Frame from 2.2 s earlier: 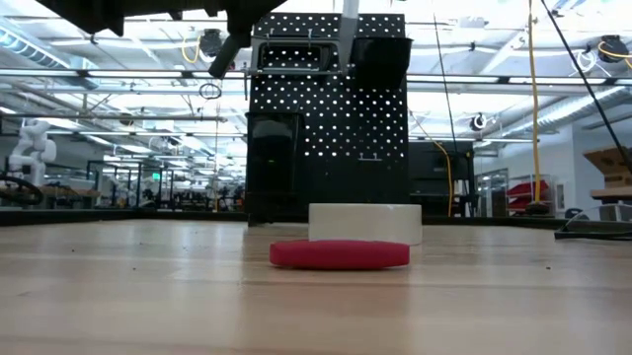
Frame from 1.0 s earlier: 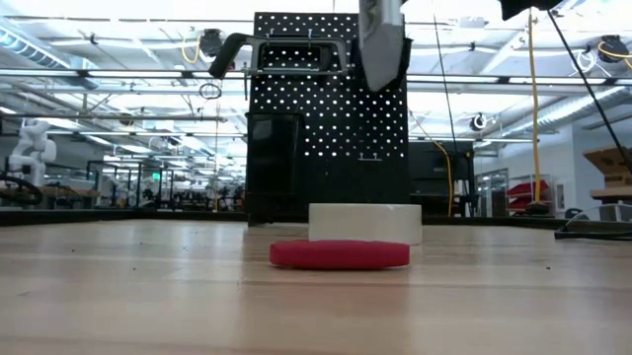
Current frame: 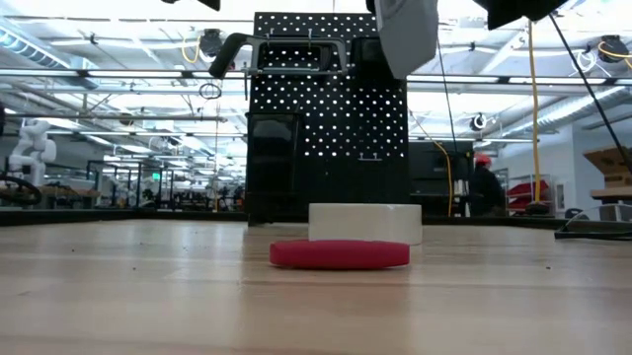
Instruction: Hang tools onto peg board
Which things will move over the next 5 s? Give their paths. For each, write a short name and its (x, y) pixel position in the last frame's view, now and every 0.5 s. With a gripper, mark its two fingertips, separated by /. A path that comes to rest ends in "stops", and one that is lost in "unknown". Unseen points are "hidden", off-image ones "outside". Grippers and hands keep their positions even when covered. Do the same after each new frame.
silver spirit level: (407, 14) (404, 14) (389, 11) (388, 10) (375, 8) (341, 7) (303, 8) (286, 20) (279, 40) (273, 57) (273, 64)
grey hacksaw with black handle: (279, 55) (279, 55) (279, 55) (279, 55) (279, 55) (279, 55) (279, 55) (279, 55) (279, 55) (276, 60) (261, 81)
robot's left gripper: outside outside outside outside outside outside outside outside outside (283, 7)/(283, 5) (282, 29)/(282, 27)
robot's right gripper: outside outside outside outside outside outside (361, 10)/(355, 36) (371, 51)/(371, 52) (370, 65)/(370, 65) (369, 78)/(369, 78) (369, 78)/(369, 78)

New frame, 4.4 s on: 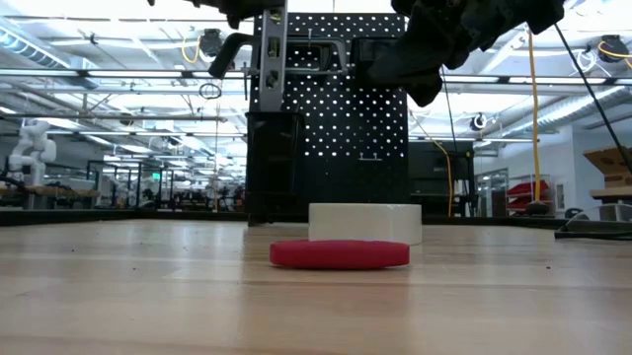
silver spirit level: (273, 56) (273, 63) (273, 69) (270, 87) (267, 105) (265, 123) stops
grey hacksaw with black handle: (279, 55) (264, 77) (248, 99) stops
robot's left gripper: (283, 5)/(284, 3) (282, 28)/(282, 25) (283, 26)/(283, 24) (286, 45)/(287, 42) (289, 53)/(290, 47) (286, 45)/(288, 36) (255, 28)/(257, 21) (232, 65)/(236, 65) (234, 82)/(237, 85) (235, 96)/(239, 100) (238, 95)/(239, 96)

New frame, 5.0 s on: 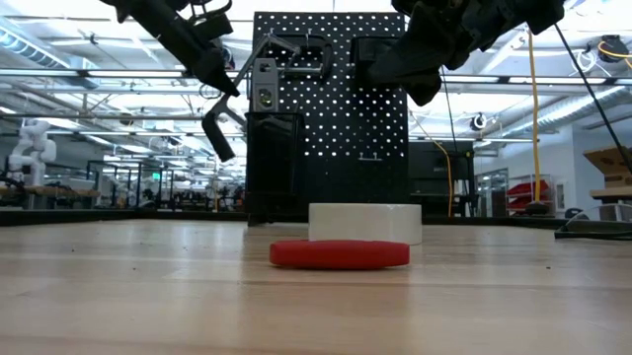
grey hacksaw with black handle: (248, 96) (248, 88) (249, 80) (249, 71) (227, 76) (210, 69) (164, 24) (123, 79) (99, 101) (74, 124) (65, 161)
robot's left gripper: (238, 95)/(239, 96) (242, 86)/(243, 86) (240, 73)/(240, 73) (240, 66)/(241, 66) (215, 74)/(215, 73) (202, 64)/(202, 63) (177, 26)/(175, 23) (133, 82)/(132, 78) (81, 120)/(78, 116) (51, 137)/(47, 132) (38, 181)/(33, 176)

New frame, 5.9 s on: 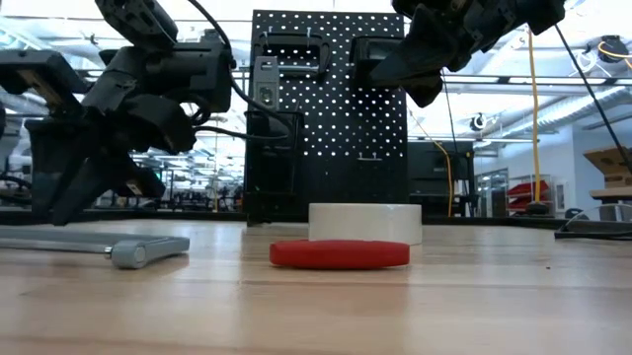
red T-handle hex key: (339, 253) (339, 253) (339, 253) (339, 253) (339, 253) (339, 253) (339, 253) (338, 253) (335, 253) (332, 253) (345, 158)
robot's left gripper: (54, 223)/(37, 213) (94, 195)/(77, 184) (251, 104)/(235, 94) (297, 97)/(295, 100) (277, 84)/(261, 88) (303, 61)/(282, 62) (331, 136)/(306, 140) (340, 222)/(314, 229) (327, 249)/(303, 254) (307, 253)/(306, 254) (320, 176)/(320, 176)
robot's right gripper: (371, 80)/(371, 80) (371, 81)/(371, 81) (389, 106)/(389, 106) (422, 143)/(422, 143) (416, 146)/(416, 146) stops

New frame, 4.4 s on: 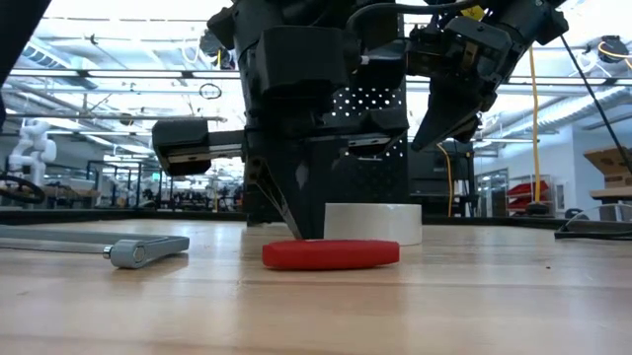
red T-handle hex key: (330, 253) (342, 182) hidden hidden hidden hidden hidden hidden hidden hidden hidden
robot's left gripper: (307, 253)/(306, 254) (323, 199)/(323, 199) (296, 75)/(296, 75) (261, 2)/(261, 2) outside outside outside outside outside outside outside
robot's right gripper: (414, 150)/(414, 150) (414, 150)/(414, 150) (425, 159)/(425, 159) (409, 129)/(409, 129) (384, 80)/(384, 80) outside outside outside outside outside outside

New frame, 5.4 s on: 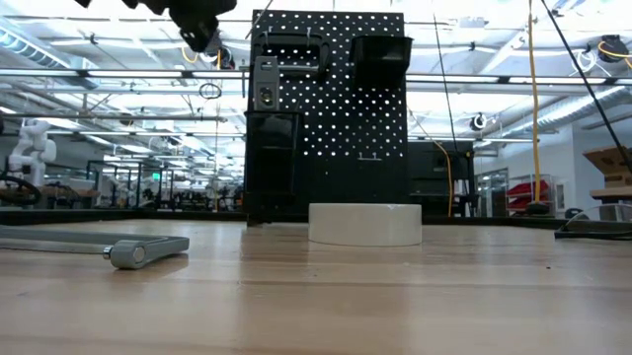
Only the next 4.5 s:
red T-handle hex key: hidden hidden (314, 15) (306, 36) (299, 45) (291, 55) hidden hidden hidden hidden
robot's left gripper: (234, 4)/outside outside (216, 21)/(211, 10) (216, 23)/(211, 14) (214, 26)/(209, 17) (212, 30)/(206, 22) (211, 30)/(204, 21) stops
robot's right gripper: outside outside (324, 0)/(327, 4) (304, 27)/(307, 30) (296, 25)/(299, 28) (289, 51)/(292, 54) (291, 53)/(294, 55) (288, 50)/(293, 53) (287, 49)/(291, 52) (296, 26)/(300, 30)

